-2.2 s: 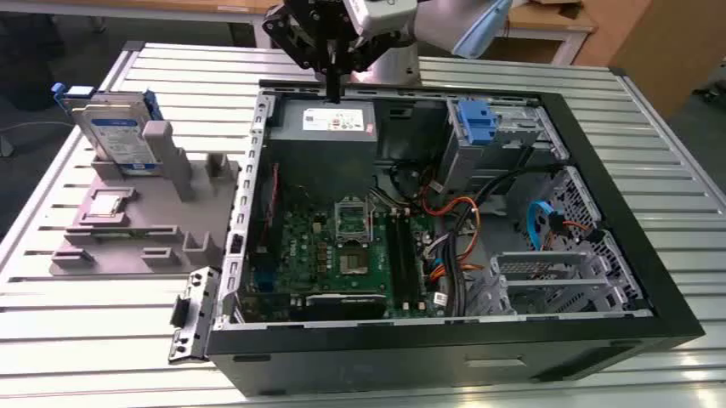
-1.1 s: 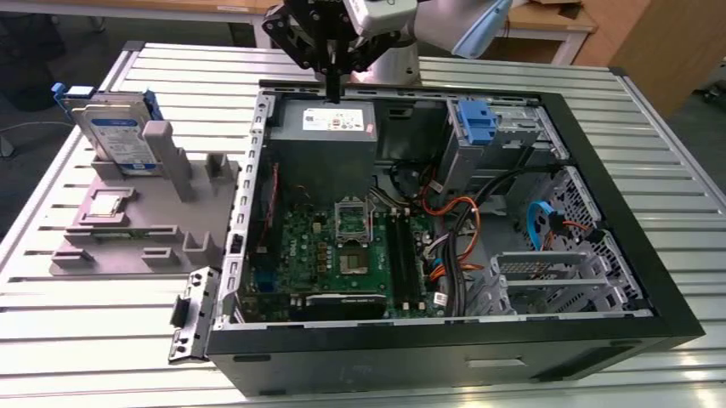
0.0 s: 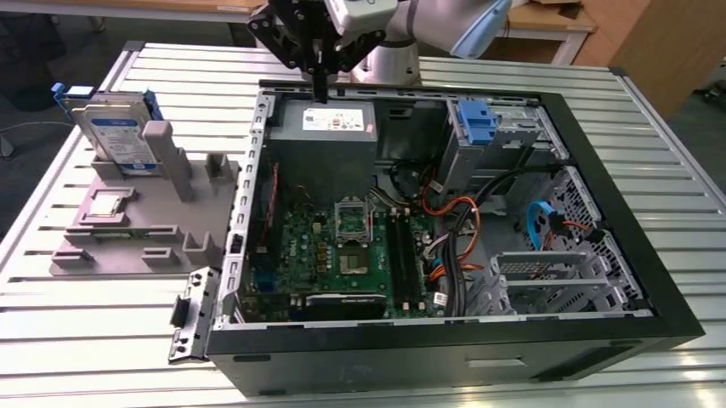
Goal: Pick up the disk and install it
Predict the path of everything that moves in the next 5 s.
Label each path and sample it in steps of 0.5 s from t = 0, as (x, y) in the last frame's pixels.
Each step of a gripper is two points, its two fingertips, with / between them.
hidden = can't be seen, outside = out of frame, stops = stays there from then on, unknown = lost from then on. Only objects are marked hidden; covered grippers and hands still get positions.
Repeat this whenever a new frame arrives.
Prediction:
gripper: (323, 99)/(323, 99) (316, 99)/(315, 99) (308, 99)/(307, 98) (302, 98)/(301, 98) (298, 98)/(297, 98) (298, 98)/(297, 98) (296, 98)/(295, 98) (290, 98)/(290, 98) (283, 98)/(283, 98) (278, 98)/(277, 98) (275, 98)/(274, 98)

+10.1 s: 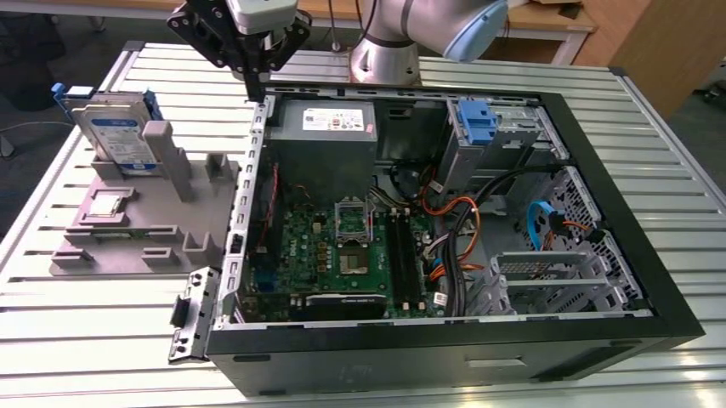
gripper: (260, 98)/(260, 98) (260, 98)/(260, 98) (259, 98)/(258, 98) (253, 98)/(253, 98) (246, 98)/(246, 98) (245, 98)/(245, 98) (244, 98)/(243, 98) (243, 98)/(242, 98) (242, 98)/(241, 98) (239, 98)/(238, 98) (235, 98)/(234, 98)

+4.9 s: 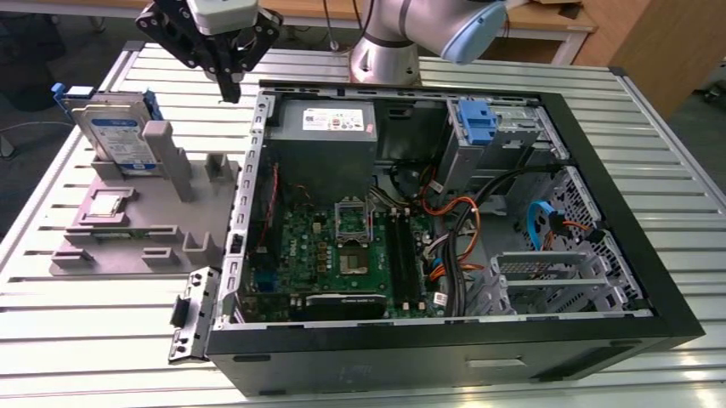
gripper: (235, 98)/(235, 98) (233, 98)/(233, 98) (231, 99)/(231, 99) (226, 99)/(226, 99) (221, 100)/(220, 100) (216, 101)/(216, 101) (211, 103)/(210, 103) (205, 105)/(204, 104) (202, 104)/(202, 104) (200, 103)/(199, 103) (195, 102)/(195, 102)

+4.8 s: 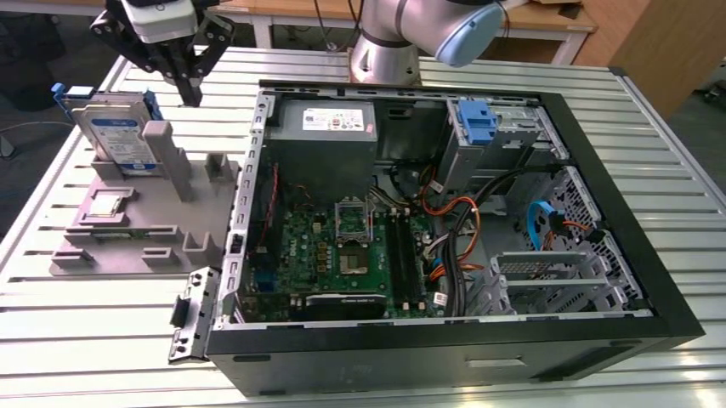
gripper: (197, 102)/(197, 102) (192, 101)/(192, 101) (187, 101)/(186, 101) (184, 101)/(183, 101) (183, 101)/(183, 101) (183, 101)/(183, 101) (180, 101)/(180, 101) (177, 101)/(176, 101) stops

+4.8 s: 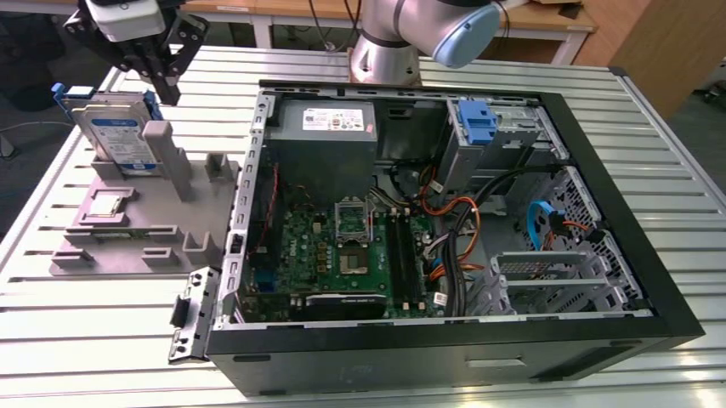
gripper: (175, 101)/(174, 101) (169, 101)/(168, 101) (161, 101)/(161, 101) (156, 102)/(155, 102) (153, 102)/(153, 102) (149, 102)/(149, 102) (144, 102)/(143, 102) (140, 103)/(140, 103) (140, 103)/(139, 103) (134, 105)/(133, 105) (133, 106)/(132, 106)

